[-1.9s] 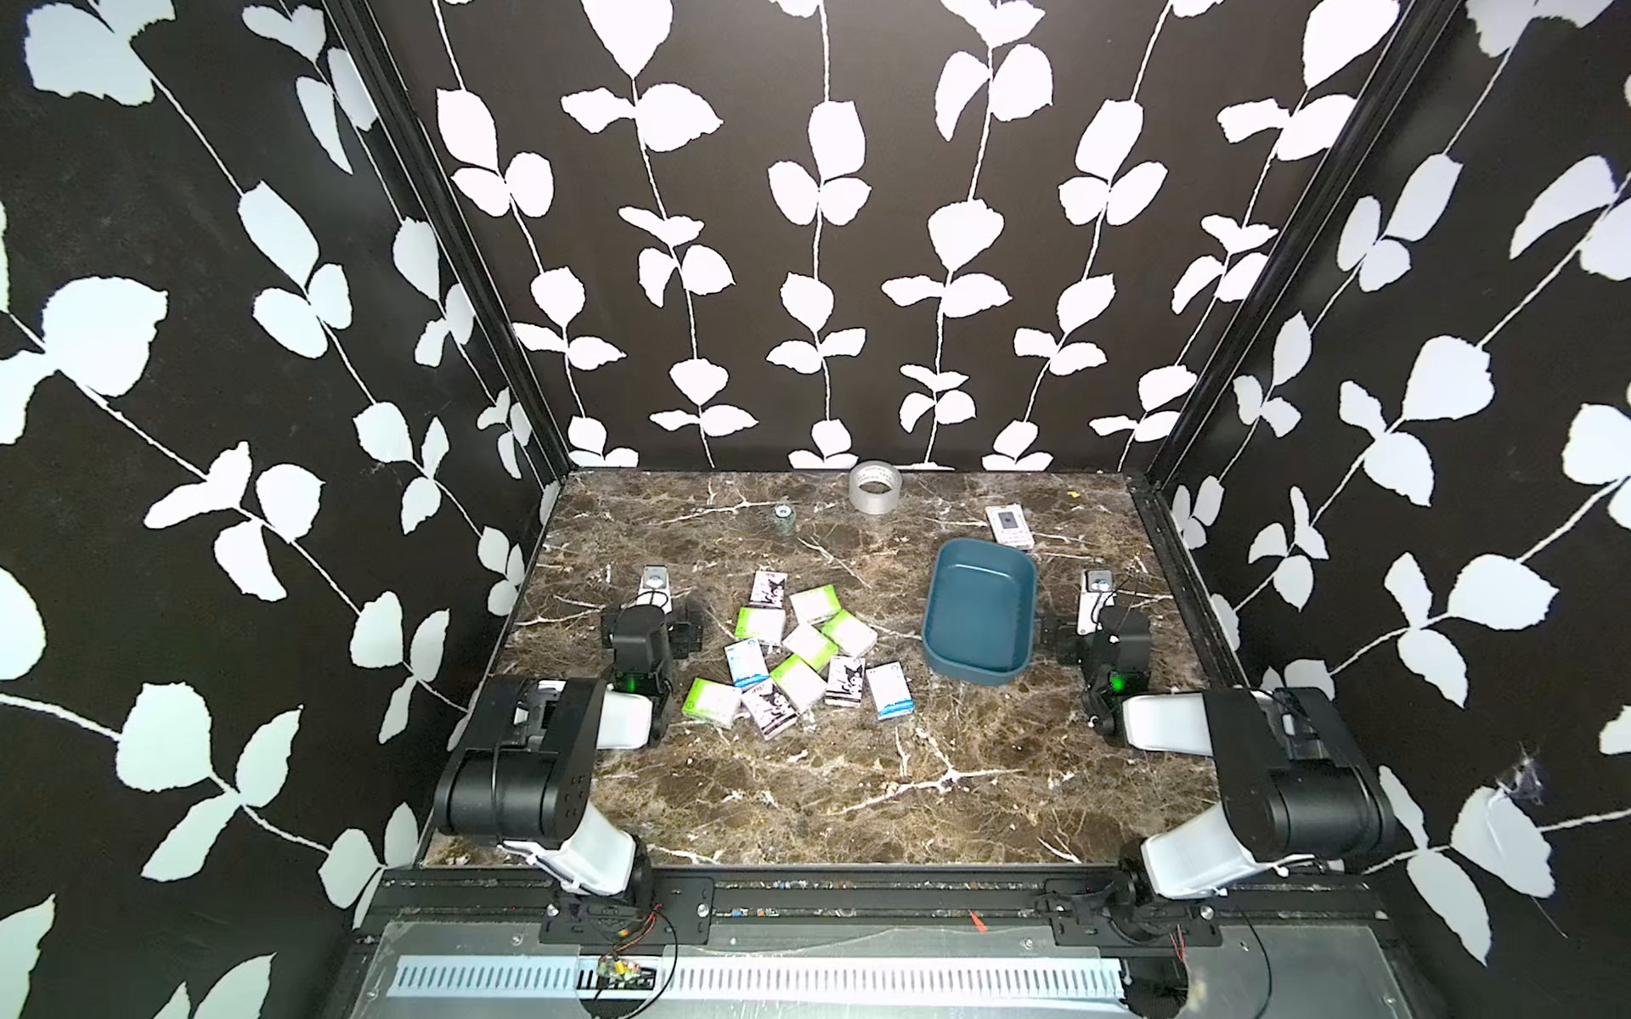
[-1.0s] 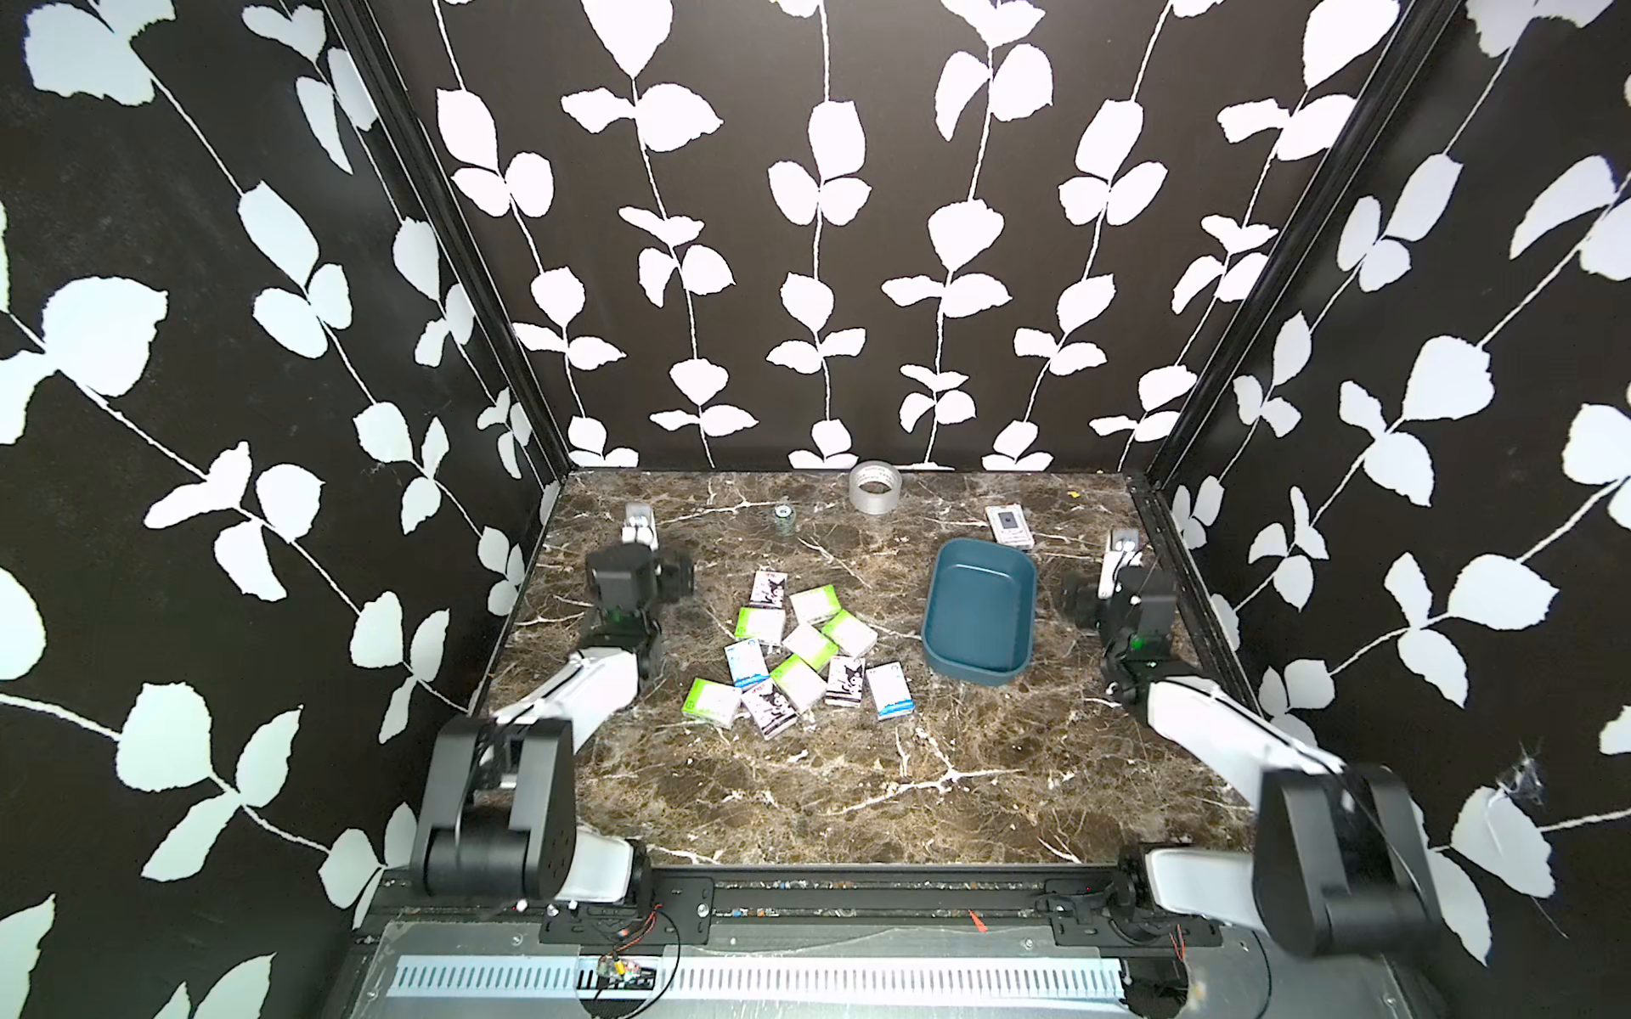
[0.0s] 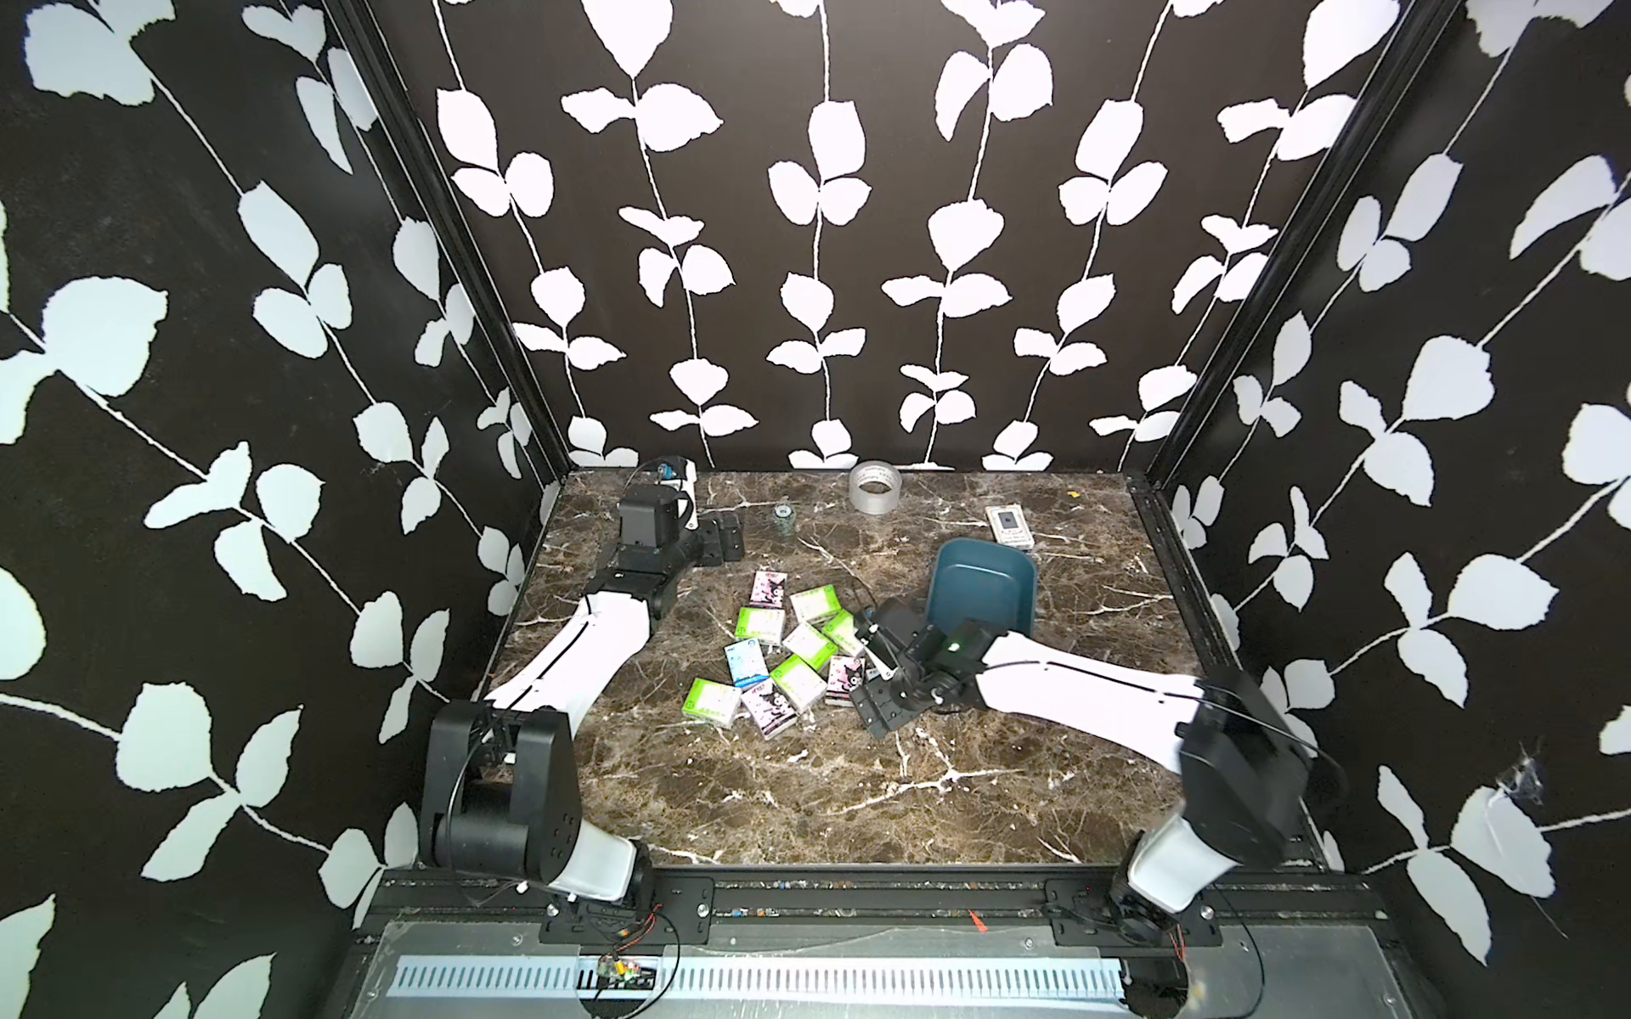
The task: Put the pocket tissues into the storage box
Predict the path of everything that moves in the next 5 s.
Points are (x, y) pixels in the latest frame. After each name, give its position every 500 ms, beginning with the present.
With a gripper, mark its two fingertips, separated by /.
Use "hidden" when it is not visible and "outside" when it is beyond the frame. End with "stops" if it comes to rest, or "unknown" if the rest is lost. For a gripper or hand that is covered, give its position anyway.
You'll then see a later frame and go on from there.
blue and white tissue pack: hidden (889, 688) (890, 689) (891, 690) (891, 669) (965, 573) (965, 561) (961, 567) (961, 586) stops
robot's right gripper: (861, 713)/(910, 685) (858, 709)/(906, 685) (868, 692)/(915, 674) (865, 701)/(905, 685) (870, 679)/(896, 668) (953, 549)/(980, 550) (946, 564)/(970, 566) (943, 565)/(968, 568) (945, 588)/(970, 593) (936, 566)/(973, 576) (945, 566)/(981, 574)

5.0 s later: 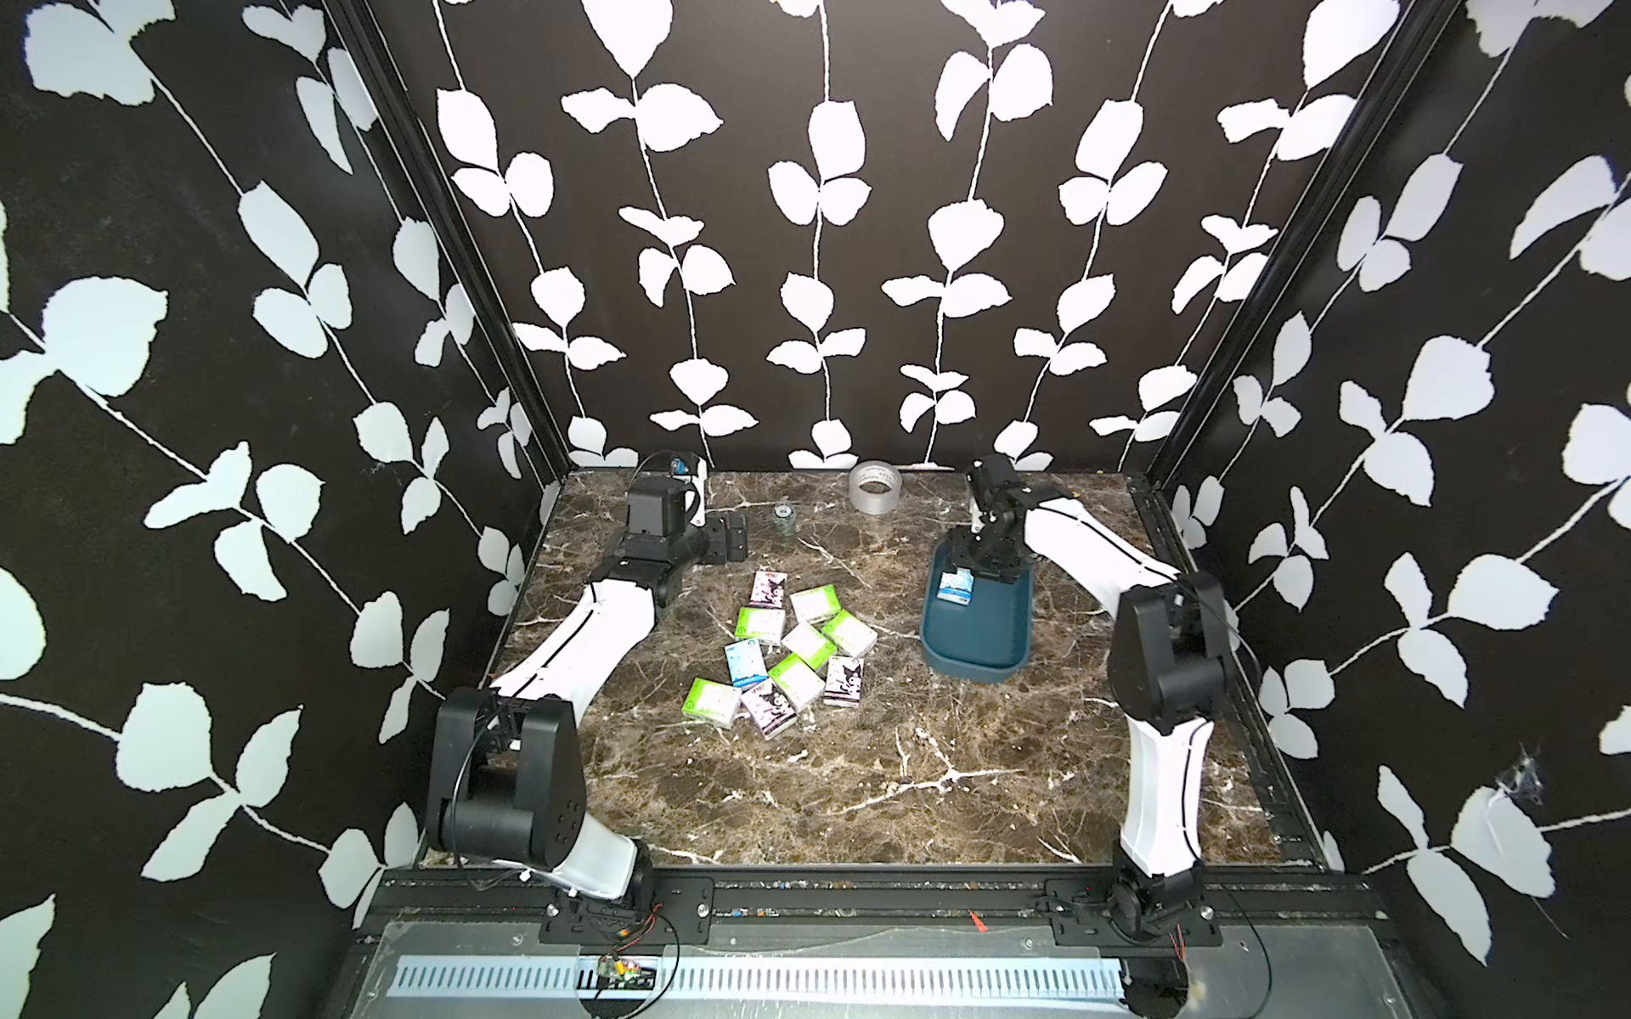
pink and black tissue pack: (844, 680) (844, 680) (844, 680) (841, 680) (836, 680) (864, 591) (959, 557) (991, 579) stops
robot's left gripper: (690, 519)/(748, 520) (712, 515)/(768, 515) (720, 518)/(775, 519) (734, 510)/(782, 510) (736, 511)/(780, 512) (738, 505)/(782, 508) (778, 512)/(816, 515) (792, 514)/(830, 518) stops
robot's right gripper: (945, 566)/(981, 574) (858, 609)/(898, 600) (835, 672)/(878, 661) (834, 680)/(862, 673) (838, 676)/(844, 675) (853, 608)/(855, 608) (972, 543)/(972, 543) (1000, 569)/(1000, 569) (998, 585)/(999, 585) (993, 577)/(994, 577) (982, 572)/(994, 574)

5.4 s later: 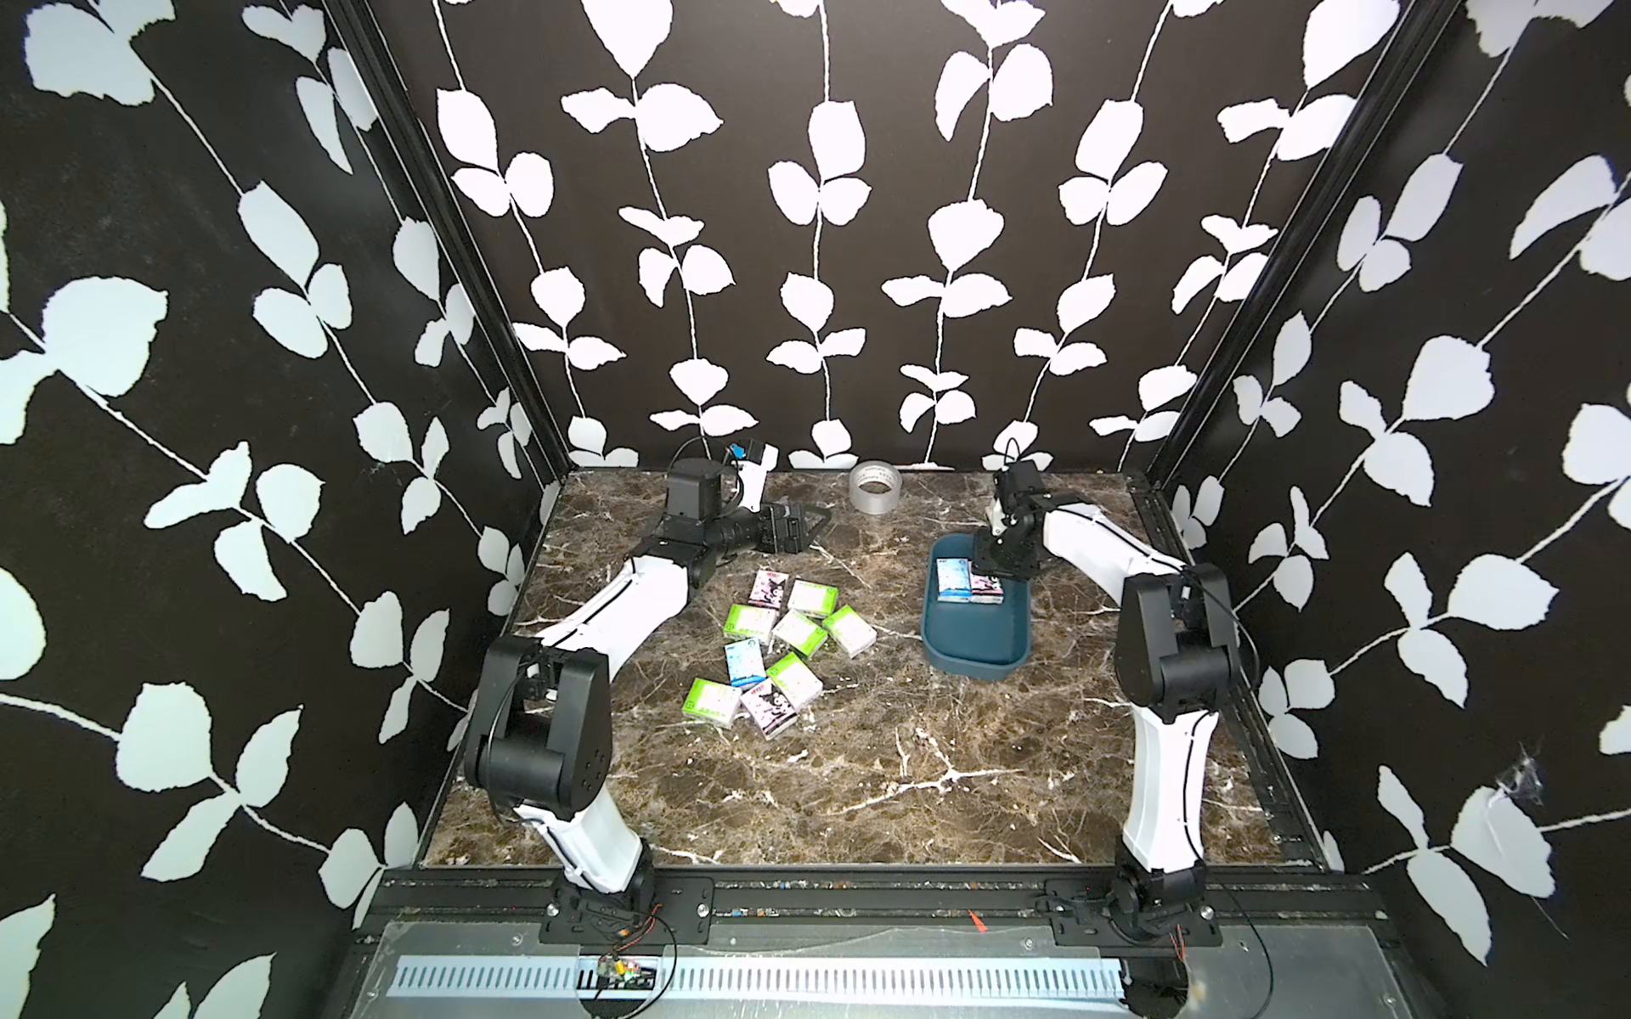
green and white tissue pack: (849, 632) (849, 632) (849, 632) (849, 632) (849, 632) (847, 632) (868, 594) (908, 564) (986, 618) stops
robot's left gripper: (789, 510)/(829, 515) (782, 512)/(825, 515) (749, 510)/(797, 512) stops
robot's right gripper: (972, 567)/(994, 571) (913, 558)/(946, 556) (844, 613)/(879, 600) (832, 621)/(866, 607) (832, 634)/(861, 621) (839, 629)/(849, 625) (838, 613)/(846, 610) (924, 550)/(929, 550) (968, 608)/(978, 611) (977, 604)/(1003, 608) (982, 595)/(1005, 598)

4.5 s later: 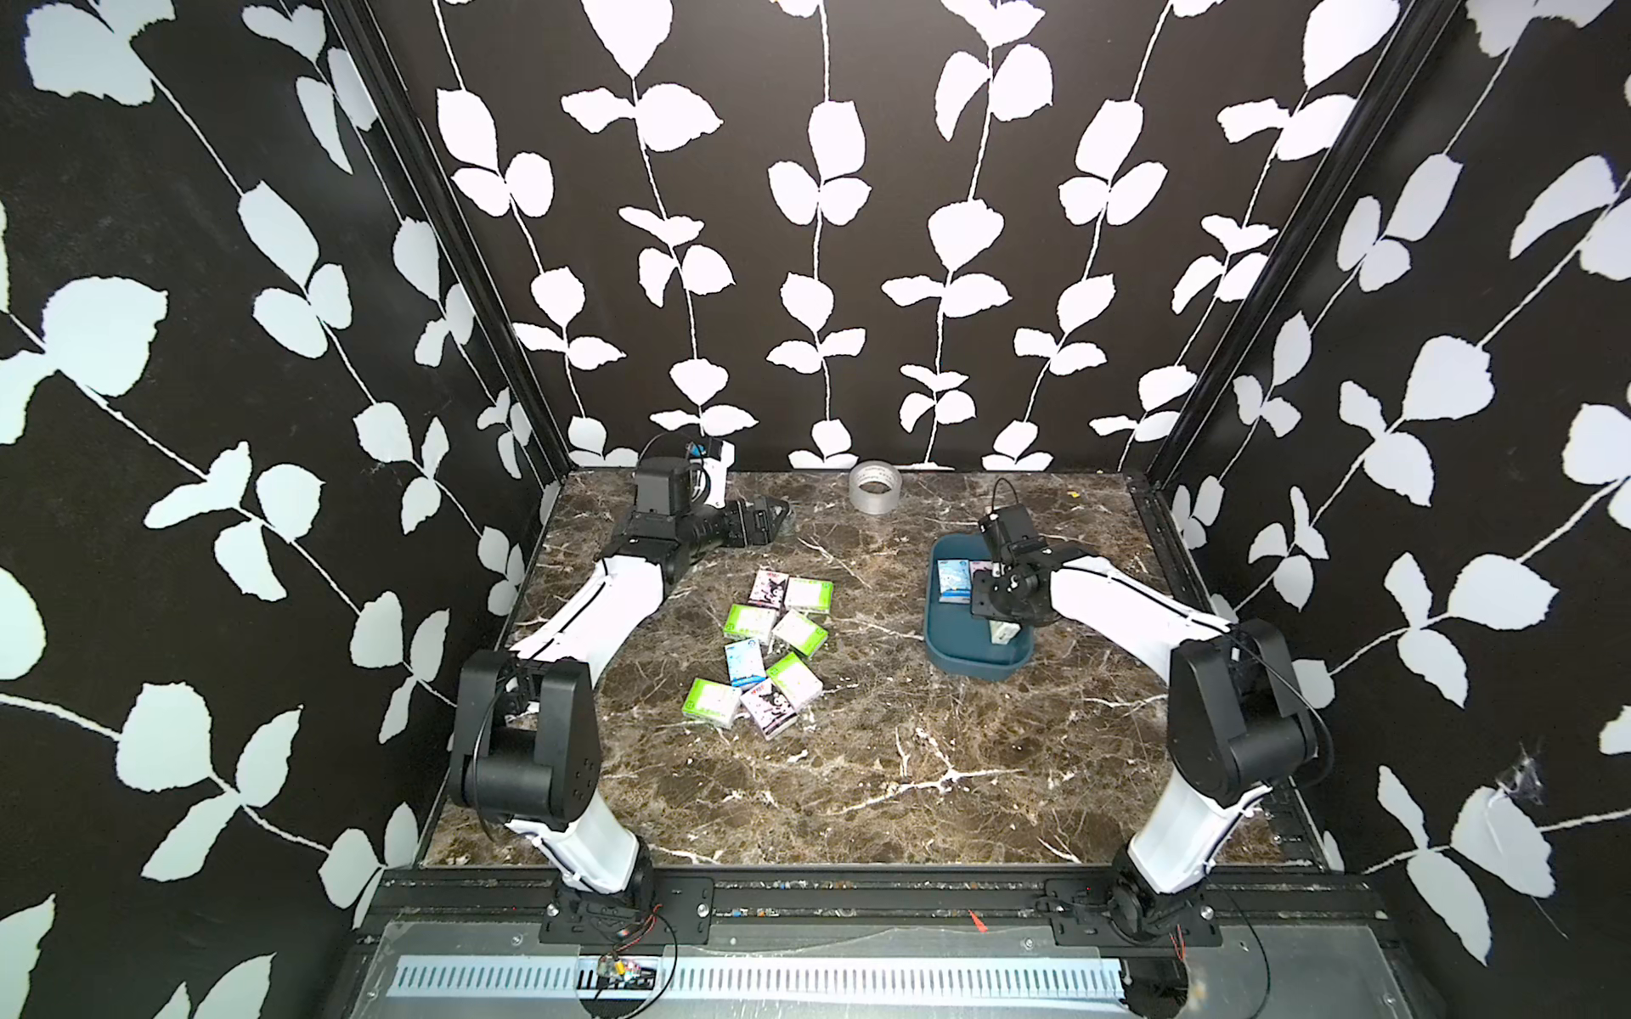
green and white tissue pack: (1002, 619) (998, 619) (989, 619) (979, 620) (976, 622) (979, 622) (968, 620) (953, 616) stops
robot's left gripper: (742, 507)/(788, 507) (742, 507)/(788, 506) (740, 507)/(787, 507) (740, 507)/(787, 507) (740, 507)/(787, 507) (740, 507)/(787, 507) (740, 507)/(787, 507) (740, 507)/(787, 507) (740, 507)/(787, 507) (738, 507)/(785, 506) (707, 511)/(756, 501)
robot's right gripper: (979, 602)/(1005, 607) (982, 597)/(1004, 600) (974, 602)/(988, 604) (945, 585)/(961, 587) (975, 591)/(993, 594) (977, 617)/(994, 621) (969, 615)/(982, 619) (951, 612)/(963, 616) (939, 609)/(958, 616) (939, 570)/(972, 574) (828, 605)/(861, 590)

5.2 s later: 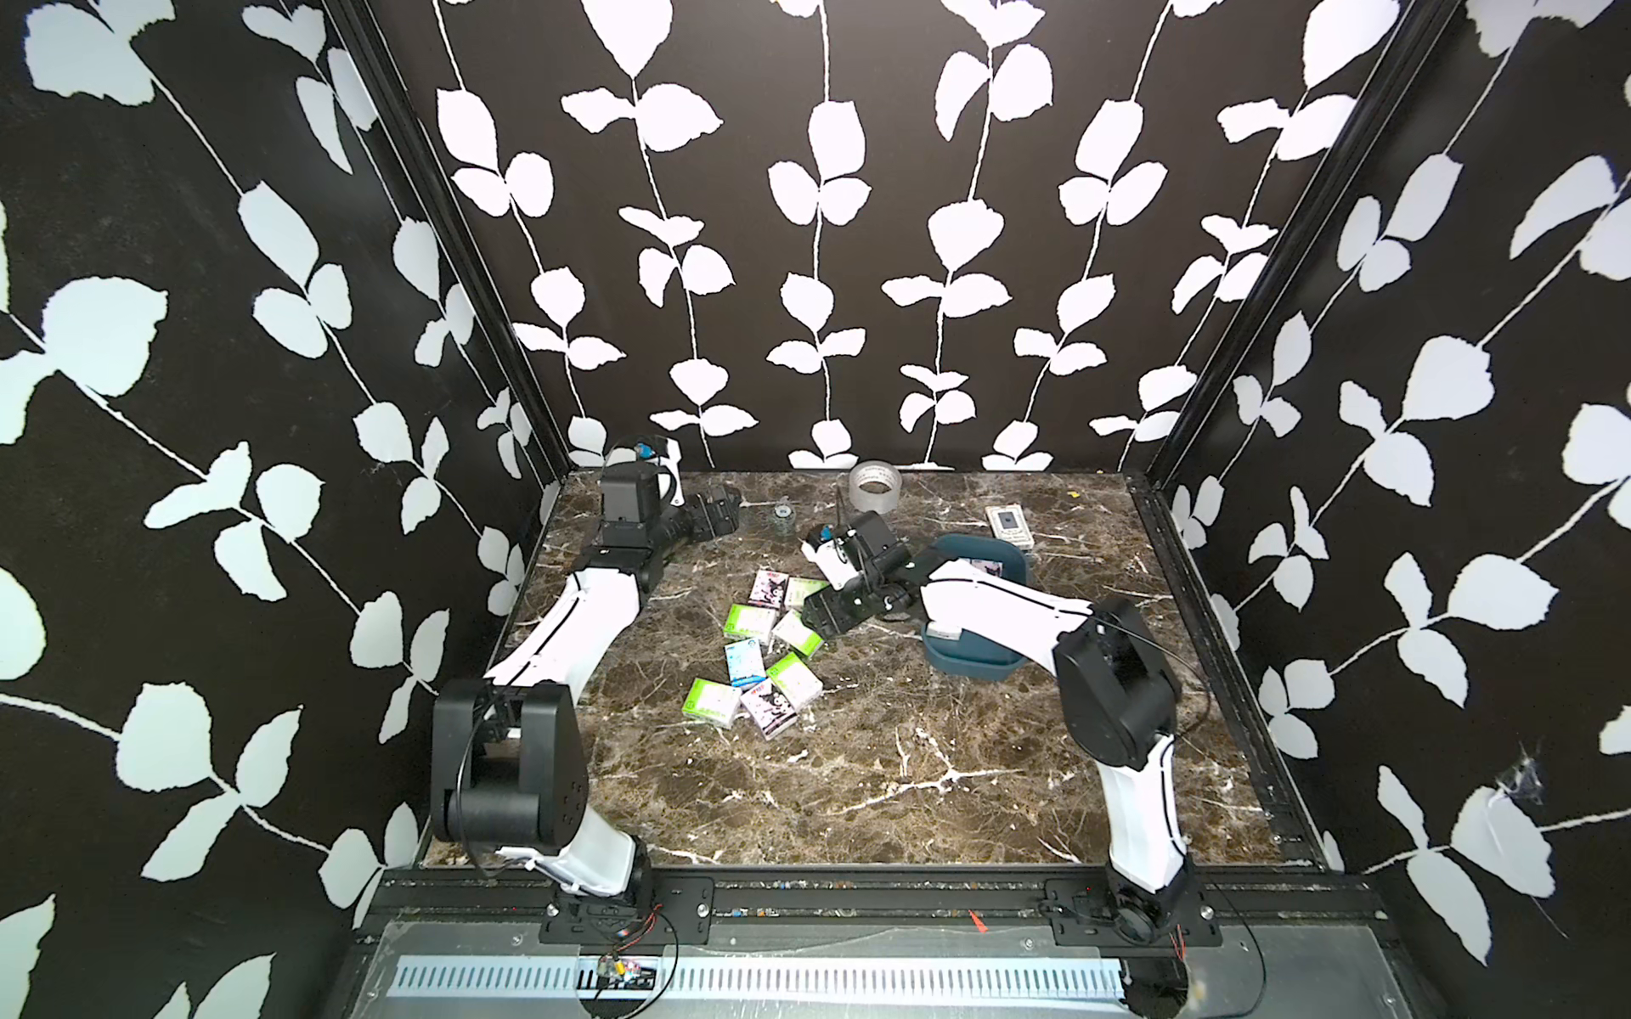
green and white tissue pack: (800, 634) (800, 634) hidden hidden hidden (945, 553) (1000, 598) (993, 606) (985, 615) stops
robot's left gripper: (688, 504)/(739, 493) (684, 506)/(735, 495) (684, 510)/(735, 499) (683, 510)/(735, 499) (684, 505)/(736, 496) (747, 499)/(795, 498) (781, 503)/(826, 506) stops
robot's right gripper: (803, 619)/(835, 602) (780, 626)/(811, 606) (781, 644)/(811, 624) (781, 645)/(810, 625) (792, 632)/(810, 620) (898, 541)/(918, 539) (983, 593)/(1004, 596) (977, 614)/(998, 617) (965, 610)/(992, 615) (957, 606)/(992, 613) (974, 608)/(999, 615)

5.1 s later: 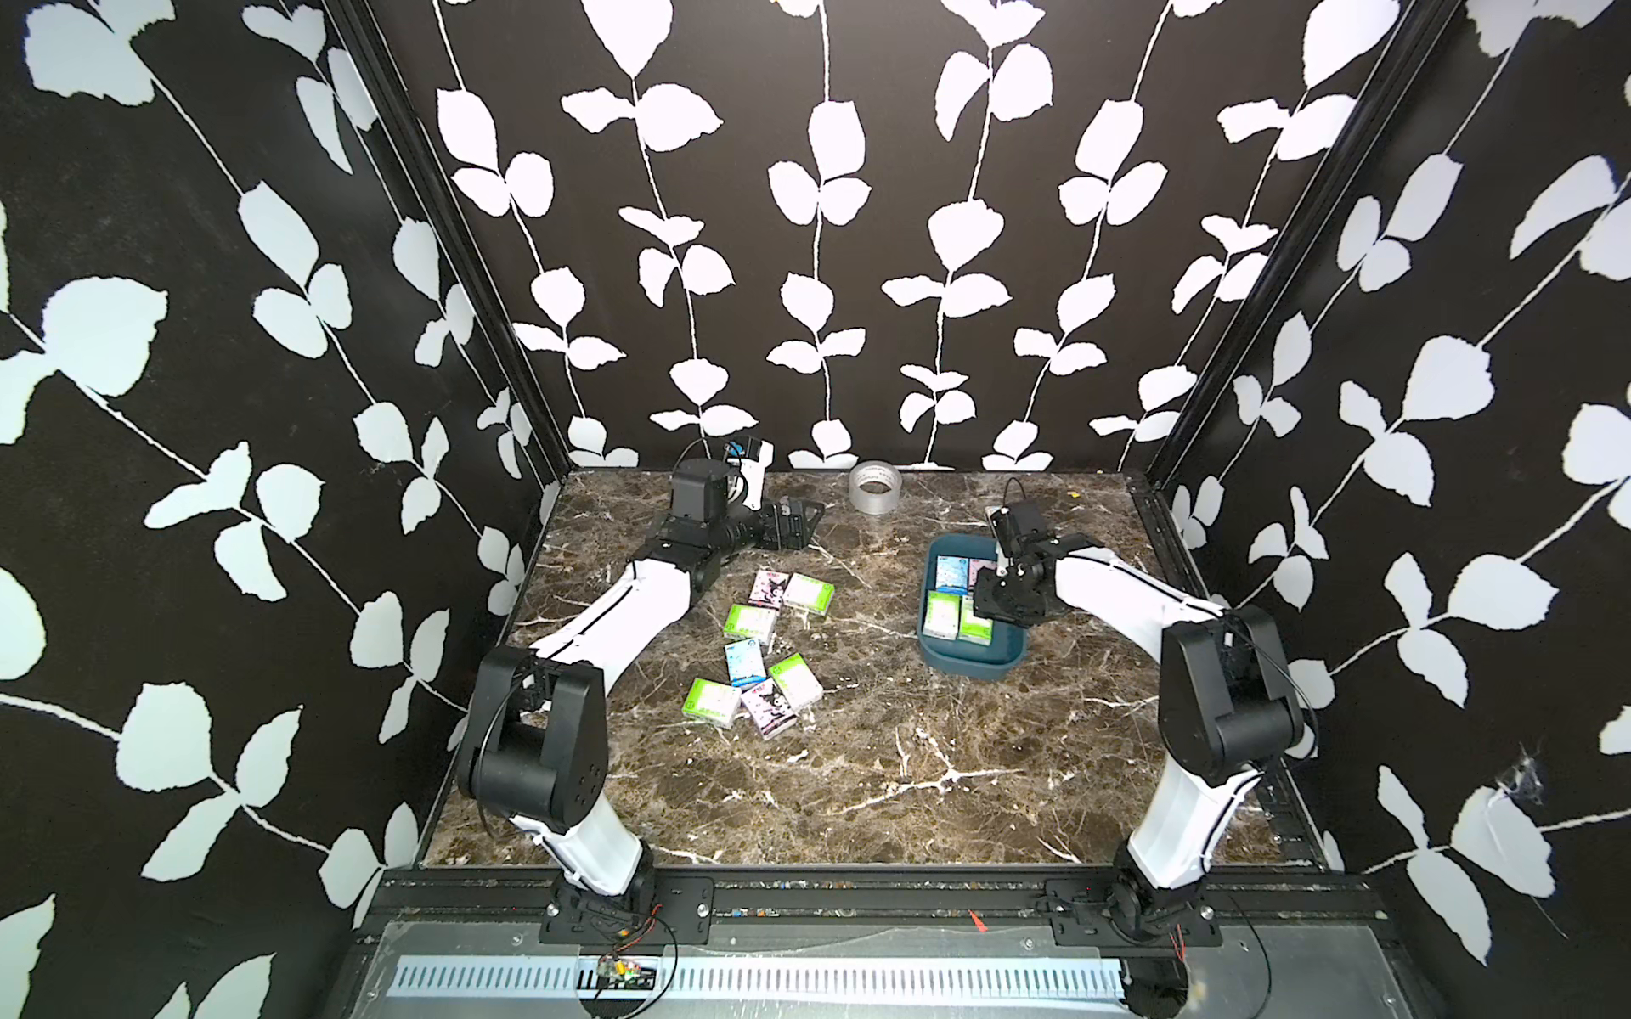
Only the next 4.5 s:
robot's left gripper: (776, 503)/(823, 508) (774, 505)/(822, 510) (774, 506)/(821, 512) (743, 500)/(790, 498) (696, 497)/(746, 489) stops
robot's right gripper: (975, 607)/(998, 614) (973, 613)/(990, 618) (966, 610)/(989, 616) (960, 573)/(994, 575) (836, 580)/(867, 564) (789, 592)/(818, 566) (781, 604)/(808, 577) (792, 608)/(817, 579) (795, 611)/(817, 584) (802, 609)/(816, 593)

